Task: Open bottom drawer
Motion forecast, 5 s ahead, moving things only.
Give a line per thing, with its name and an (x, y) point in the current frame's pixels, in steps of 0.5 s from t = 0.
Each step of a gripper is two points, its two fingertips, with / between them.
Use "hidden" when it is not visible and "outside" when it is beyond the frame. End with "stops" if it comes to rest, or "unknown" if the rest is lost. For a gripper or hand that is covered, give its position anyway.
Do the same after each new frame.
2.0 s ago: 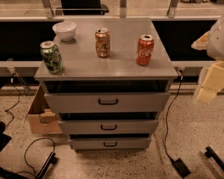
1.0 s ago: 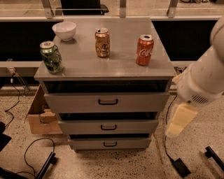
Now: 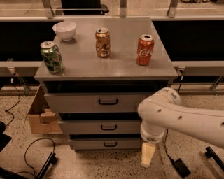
robot gripper with yellow fingers: (149, 122)/(145, 166) (148, 125)/(145, 168) (141, 134)/(139, 172) (134, 141)/(133, 175) (130, 143)/(129, 174) (128, 144)/(126, 173) (127, 145)/(125, 173) (131, 146)/(129, 172) (134, 142)/(130, 167) (134, 139)/(131, 163) (133, 138)/(131, 159)

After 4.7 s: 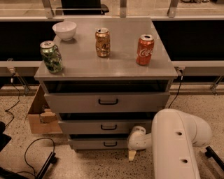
grey drawer with black handle: (110, 141) (110, 141) (110, 145) (110, 148) (110, 146) (110, 144) (110, 145) (110, 147) (110, 151) (110, 154) (110, 154)
robot gripper with yellow fingers: (134, 138)/(131, 161) (133, 138)/(130, 157) (134, 142)/(132, 157) (135, 147)/(134, 157) (135, 145)/(133, 161) (135, 144)/(133, 165) (133, 147)/(131, 168) (132, 152)/(130, 169) (131, 158)/(130, 169) (131, 163)/(129, 171) (130, 164)/(129, 171)

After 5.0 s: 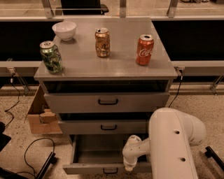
grey drawer with black handle: (110, 154) (110, 155) (110, 156) (110, 156) (110, 157) (110, 159) stops
robot gripper with yellow fingers: (130, 164)/(129, 171) (130, 166)/(129, 172) (131, 167)/(129, 174) (131, 169)/(130, 176) (131, 171)/(130, 178) (132, 175)/(131, 178) (133, 176)/(132, 178) (132, 176)/(131, 178) (132, 176)/(131, 178) (132, 176)/(131, 178) outside

